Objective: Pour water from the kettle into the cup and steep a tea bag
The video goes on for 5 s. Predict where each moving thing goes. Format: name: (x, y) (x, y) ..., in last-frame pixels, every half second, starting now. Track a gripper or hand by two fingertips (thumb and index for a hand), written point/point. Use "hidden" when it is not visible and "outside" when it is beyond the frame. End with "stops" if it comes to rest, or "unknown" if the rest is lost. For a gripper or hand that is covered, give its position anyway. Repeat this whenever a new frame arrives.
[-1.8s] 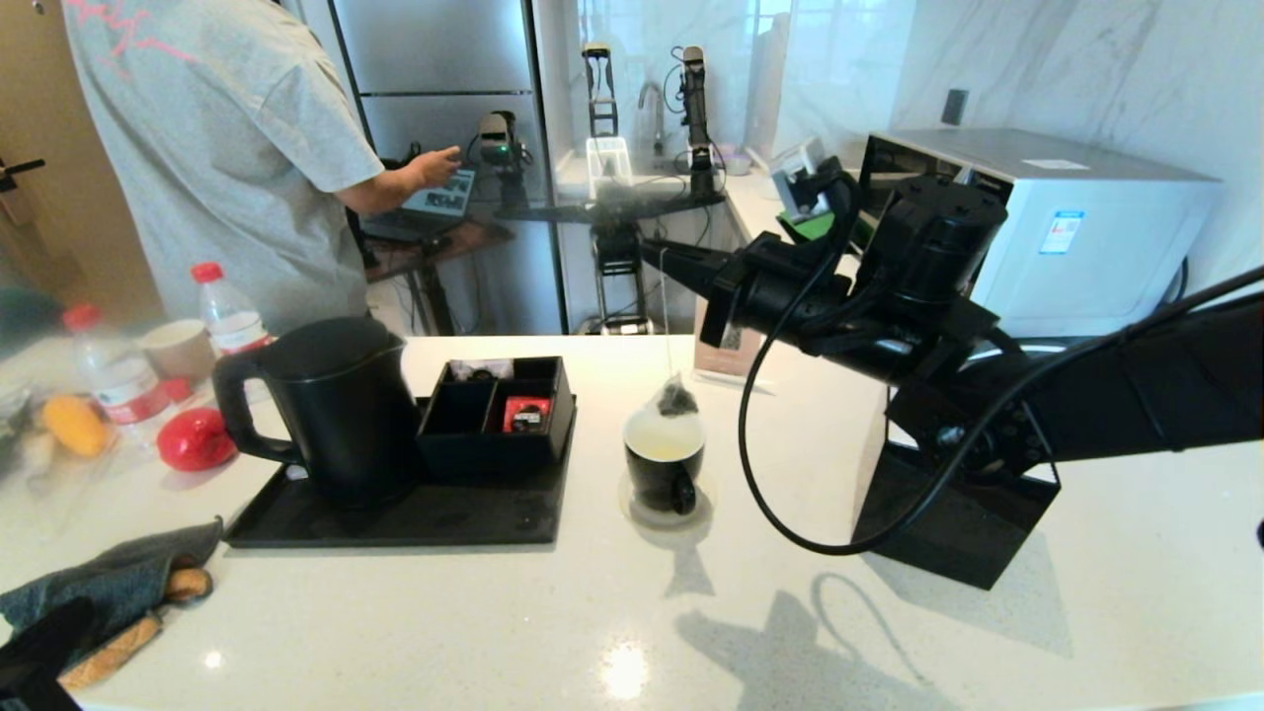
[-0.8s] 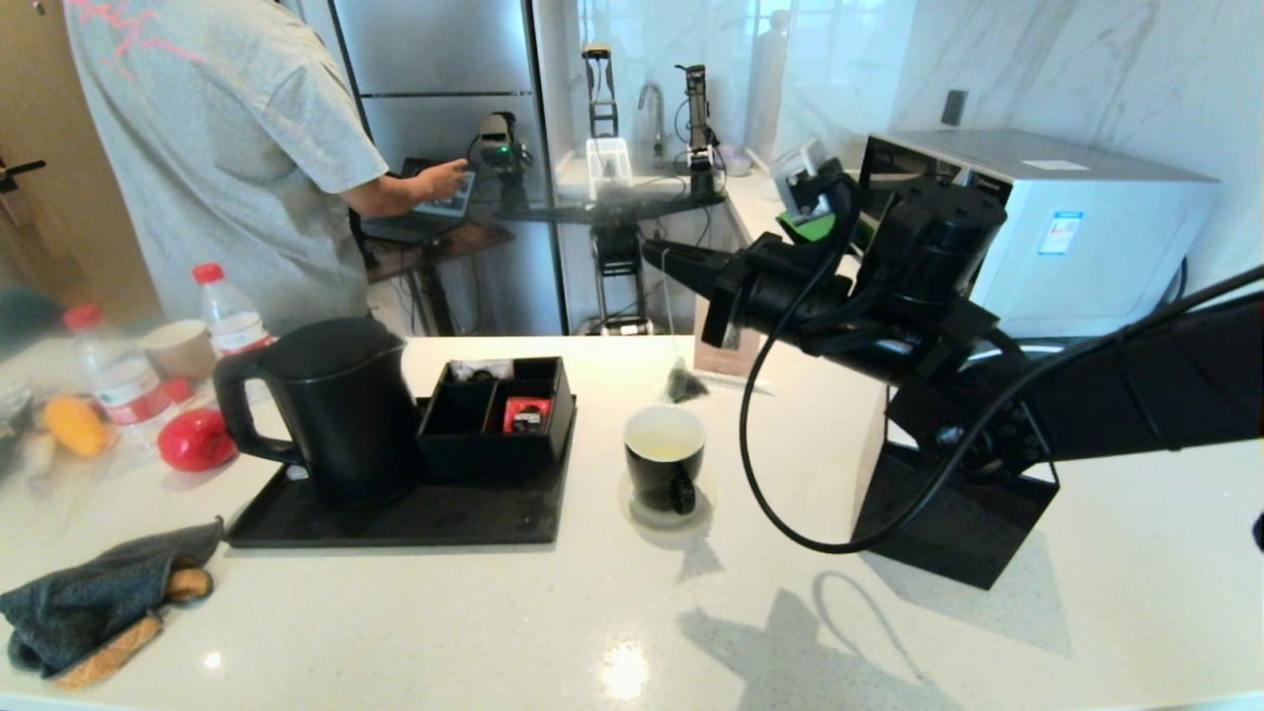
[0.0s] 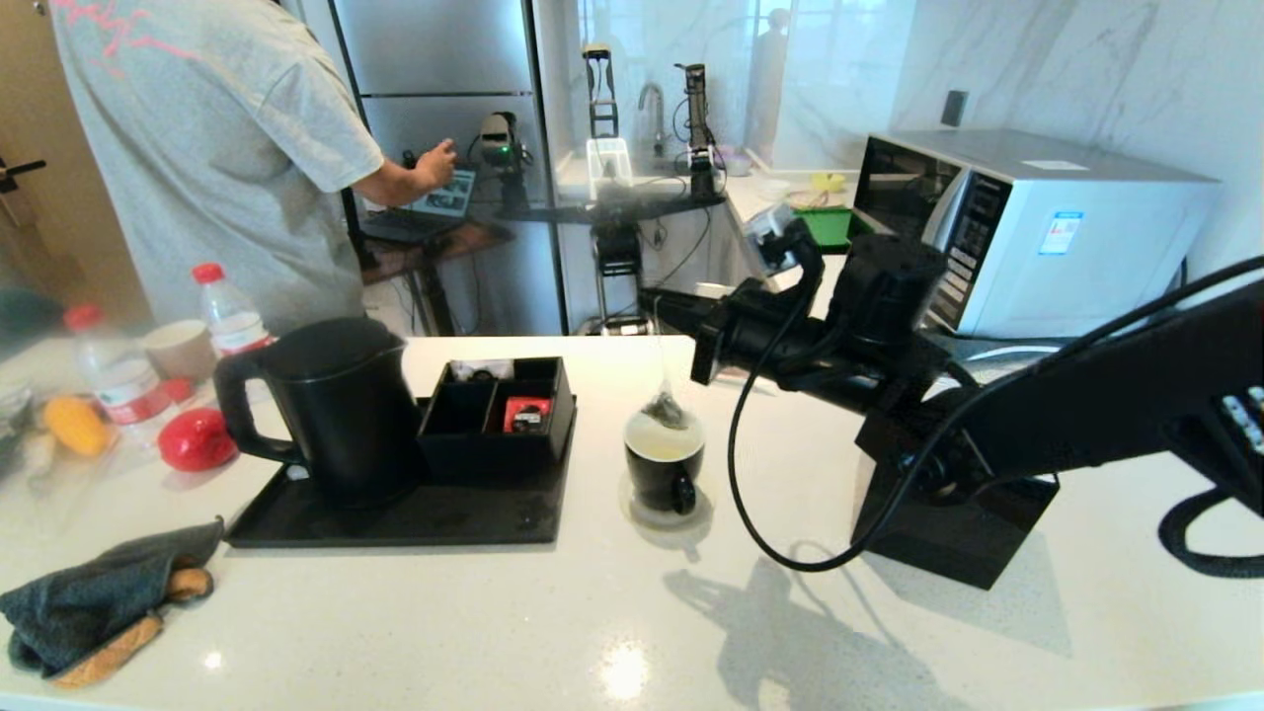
tea bag: (666, 411) (658, 444) hidden hidden hidden (659, 434) (675, 389) hidden hidden hidden (679, 417)
person's hand: (450, 140)/(456, 154) (428, 127)/(438, 141) (418, 128)/(427, 142) (409, 129)/(416, 144) (402, 131)/(408, 146) (408, 132)/(419, 143) (405, 124)/(427, 136) (409, 124)/(432, 136) (412, 124)/(437, 136) (420, 126)/(444, 141) (429, 130)/(452, 148)
robot's right gripper: (645, 280)/(646, 279) (648, 323)/(649, 322) (655, 350)/(656, 349) (655, 351)/(656, 350) (654, 357)/(655, 356) (657, 280)/(659, 279) (667, 246)/(669, 245) (670, 331)/(671, 330) (665, 370)/(666, 369) (669, 312)/(670, 311) (673, 248)/(674, 247)

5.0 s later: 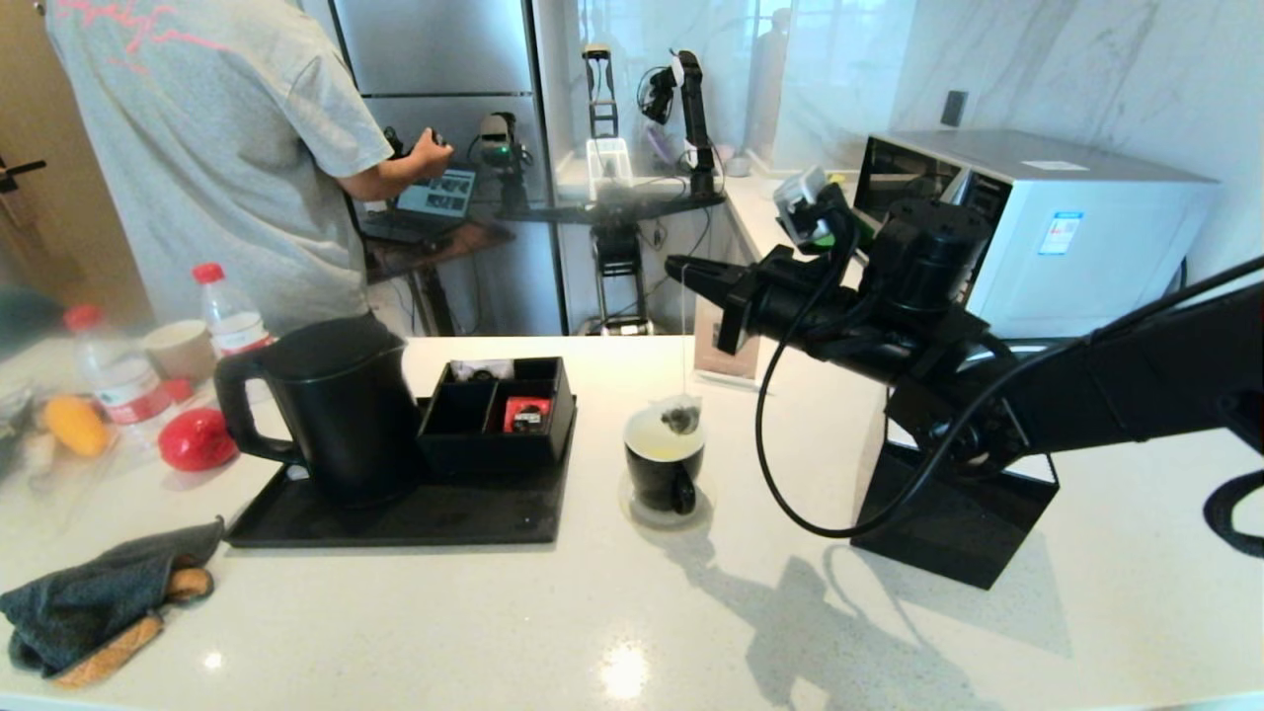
tea bag: (679, 417) (671, 440) hidden (666, 454) (664, 448) (667, 443) (681, 446) (685, 443) (684, 445) (697, 434) (764, 388)
person's hand: (429, 130)/(452, 148) (445, 150)/(454, 173) (454, 160)/(456, 185) (460, 163)/(459, 185) (467, 166)/(465, 185) (472, 166)/(472, 187) (474, 162)/(474, 184) (458, 152)/(463, 176) (416, 122)/(438, 140) (391, 104)/(414, 119) (384, 116)/(408, 127)
robot's right gripper: (673, 248)/(674, 247) (667, 280)/(668, 279) (659, 373)/(660, 372) (661, 364)/(662, 363) (667, 307)/(668, 306) (674, 300)/(676, 298) (677, 281)/(678, 280) (682, 300)/(684, 298) (685, 298)/(686, 297) (692, 271)/(694, 269) (767, 197)/(768, 196)

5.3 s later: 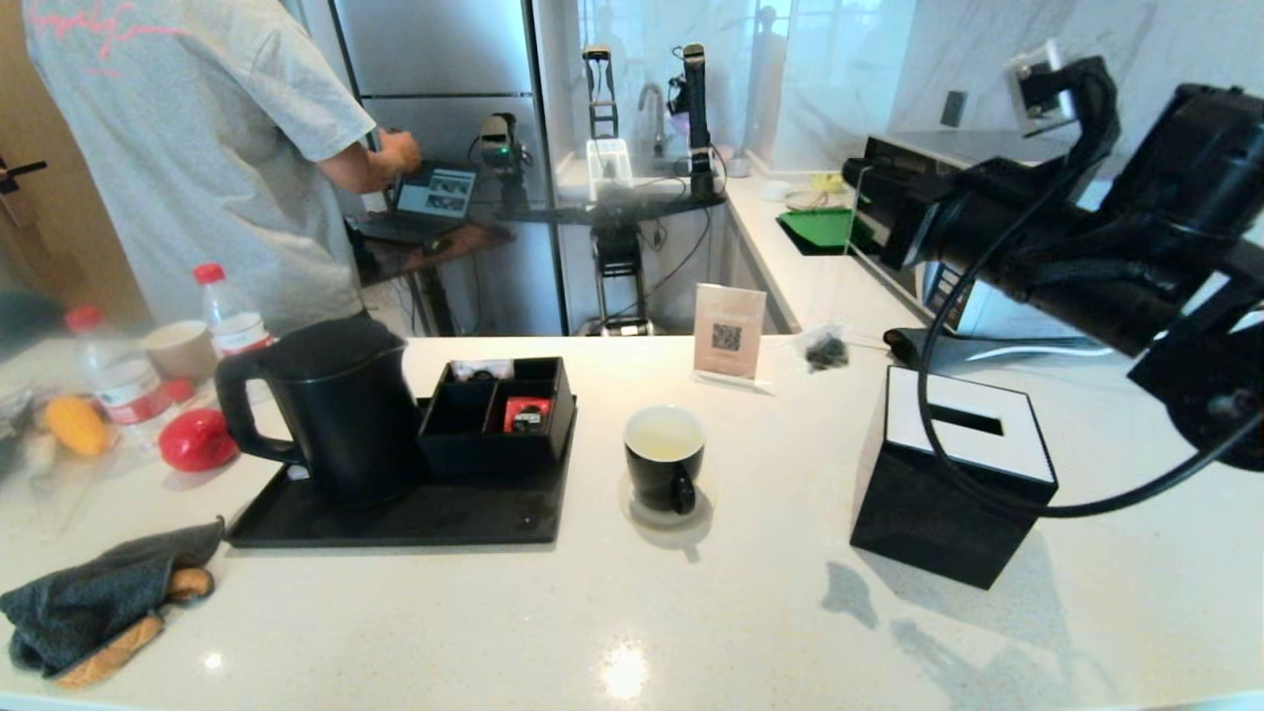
tea bag: (824, 350) (953, 337) (974, 366) (982, 398) hidden hidden hidden hidden hidden hidden hidden
person's hand: (385, 132)/(413, 142) (387, 136)/(415, 146) (405, 114)/(430, 132) (415, 115)/(438, 134) (418, 127)/(437, 144) (420, 135)/(436, 150) (424, 143)/(439, 157) (430, 147)/(446, 161) (433, 148)/(448, 162) (432, 146)/(442, 161) (428, 151)/(429, 167)
robot's right gripper: (854, 153)/(856, 153) (1003, 159)/(1005, 159) (1045, 202)/(1047, 202) (1048, 240)/(1050, 240) (1037, 278)/(1039, 278) (994, 307)/(996, 306) (981, 331)/(983, 331) (970, 358)/(972, 358) (963, 372)/(965, 372) (956, 373)/(972, 372) (936, 375)/(1000, 369)

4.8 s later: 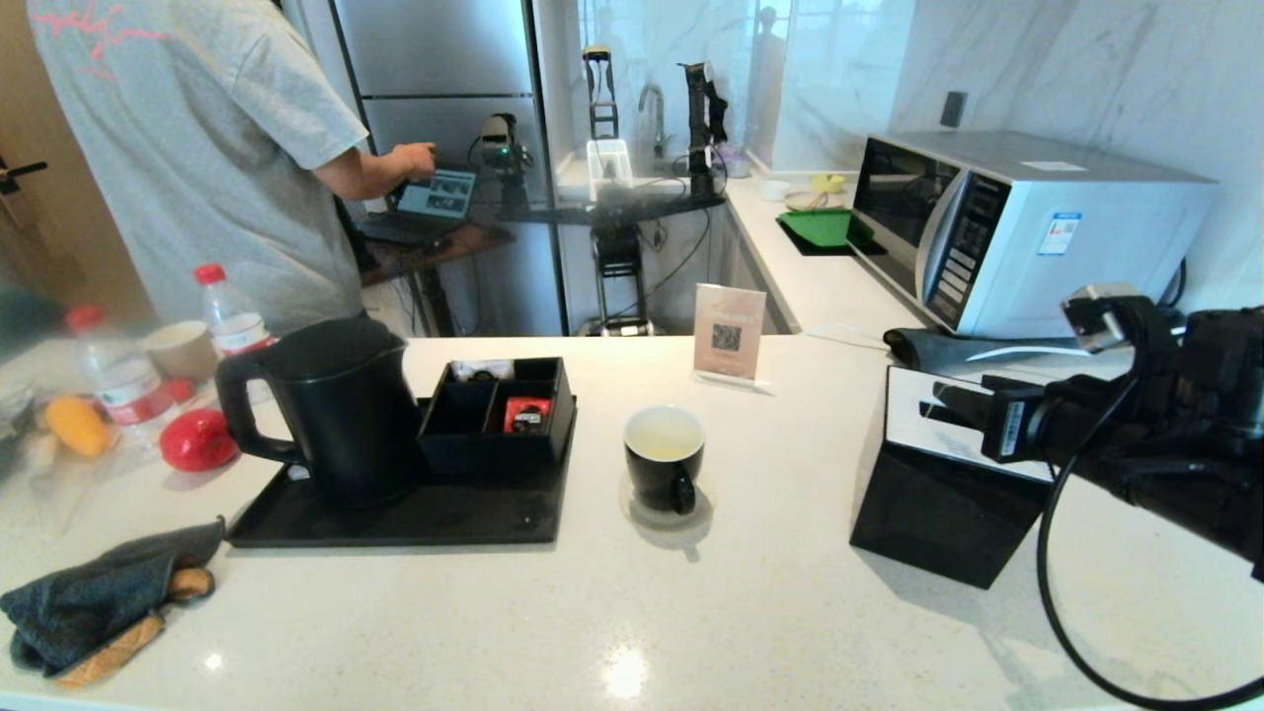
person's hand: (431, 144)/(435, 160) (430, 160)/(426, 176) (437, 172)/(432, 187) (441, 178)/(439, 194) (445, 184)/(441, 198) (448, 185)/(442, 199) (442, 183)/(438, 195) (426, 167)/(427, 179) (402, 141)/(414, 154) (384, 116)/(409, 130) (396, 115)/(420, 130)
robot's right gripper: (940, 374)/(989, 370) (955, 383)/(1036, 368) (997, 370)/(1096, 353) (1013, 350)/(1121, 337) (1031, 353)/(1106, 346) (1027, 348)/(1029, 347) (972, 369)/(974, 369) (938, 397)/(939, 397) (929, 400)/(931, 400) (899, 367)/(901, 367) (831, 368)/(833, 368)

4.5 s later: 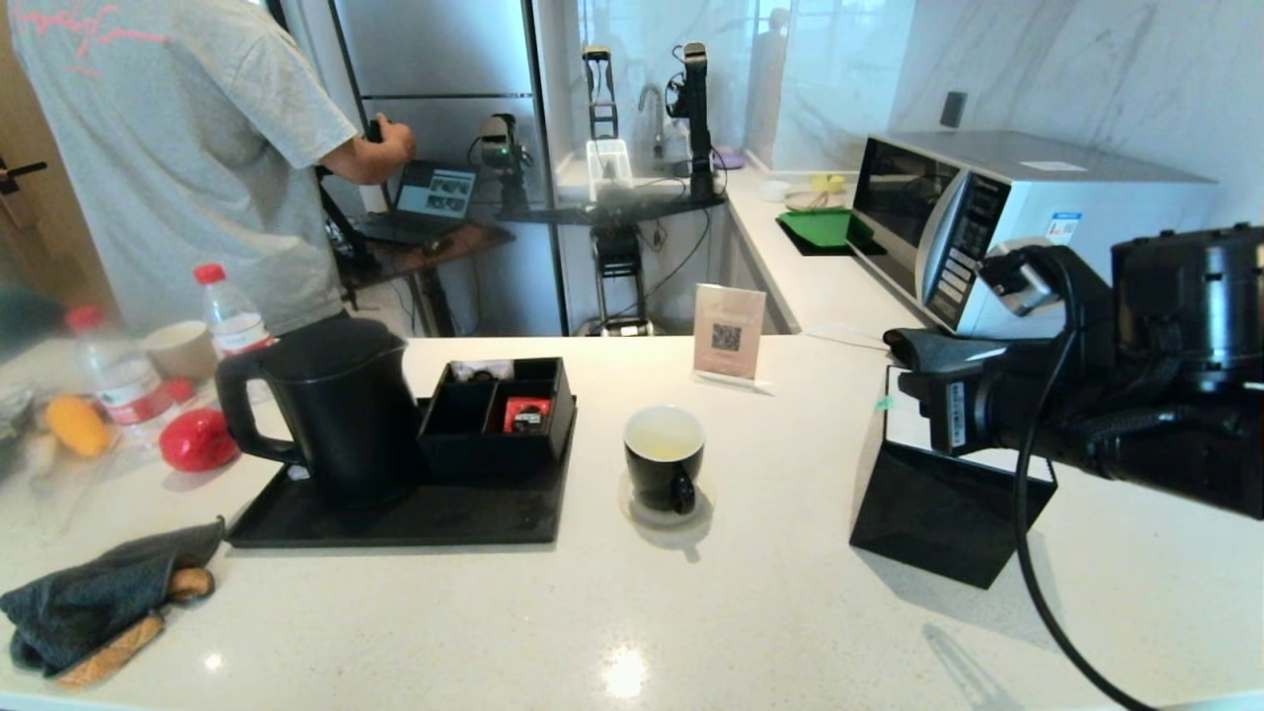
person's hand: (383, 117)/(409, 130) (395, 115)/(419, 130) (407, 114)/(430, 130) (418, 113)/(440, 131) (426, 115)/(445, 133) (433, 116)/(451, 136) (455, 142)/(464, 163) (467, 163)/(470, 182) stops
robot's right gripper: (900, 367)/(902, 366) (837, 366)/(839, 366) (818, 377)/(820, 376) (856, 372)/(859, 372) (871, 379)/(873, 379) (920, 377)/(922, 376) (1217, 399)/(1220, 398) outside outside outside outside

